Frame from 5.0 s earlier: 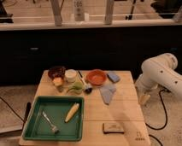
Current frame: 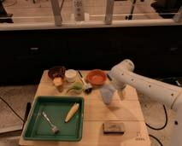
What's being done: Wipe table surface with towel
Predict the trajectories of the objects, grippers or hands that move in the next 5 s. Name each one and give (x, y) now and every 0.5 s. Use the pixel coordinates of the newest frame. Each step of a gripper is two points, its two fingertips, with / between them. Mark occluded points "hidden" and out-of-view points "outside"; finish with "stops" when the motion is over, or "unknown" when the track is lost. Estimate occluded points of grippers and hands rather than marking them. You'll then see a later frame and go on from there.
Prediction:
blue-gray towel: (108, 93) (108, 93) (108, 93) (108, 93) (108, 93) (108, 93) (108, 93) (108, 93) (108, 93) (108, 94) (109, 97)
robot's right gripper: (122, 100)/(111, 86) (121, 100)/(110, 87) (122, 100)/(110, 87) (122, 100)/(110, 88) (122, 100)/(110, 88) (122, 100)/(110, 89) (123, 100)/(110, 89) (122, 100)/(109, 89) (120, 99)/(107, 88) (116, 98)/(106, 90) (112, 94)/(110, 93)

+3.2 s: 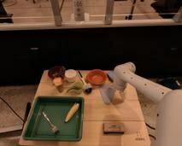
blue-gray towel: (108, 93) (108, 93) (108, 94) (108, 95) (109, 97) (111, 97) (112, 97) (113, 96) (109, 97) (109, 100) (112, 101)
robot's right gripper: (123, 101)/(110, 89) (121, 100)/(109, 88) (119, 99)/(106, 87) (114, 97)/(107, 91) (112, 94)/(111, 93) (114, 94)/(114, 93) (116, 94)/(115, 93) (117, 93)/(116, 92) (112, 93)/(111, 92) (110, 97)/(109, 97) (116, 97)/(115, 97)

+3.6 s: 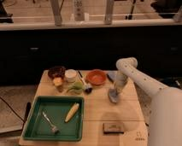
blue-gray towel: (113, 96) (108, 97) (109, 101) (113, 100) (111, 100) (107, 99) (109, 102) (113, 101) (114, 98) (108, 97) (107, 103)
robot's right gripper: (117, 93)/(116, 92) (111, 93)/(110, 92) (110, 98)/(109, 97) (116, 97)/(116, 96) (114, 92)/(114, 91) (108, 93)/(107, 92) (110, 99)/(109, 98) (118, 99)/(117, 98) (117, 93)/(116, 92) (109, 93)/(108, 92) (107, 99)/(106, 99)

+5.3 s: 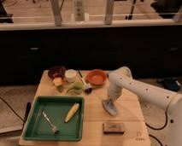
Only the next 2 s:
blue-gray towel: (110, 107) (115, 104) (113, 98) (108, 98) (106, 102)
robot's right gripper: (111, 103)/(110, 102) (117, 99)/(116, 99) (116, 92)/(115, 92) (108, 92)/(107, 92) (106, 98)/(105, 98)

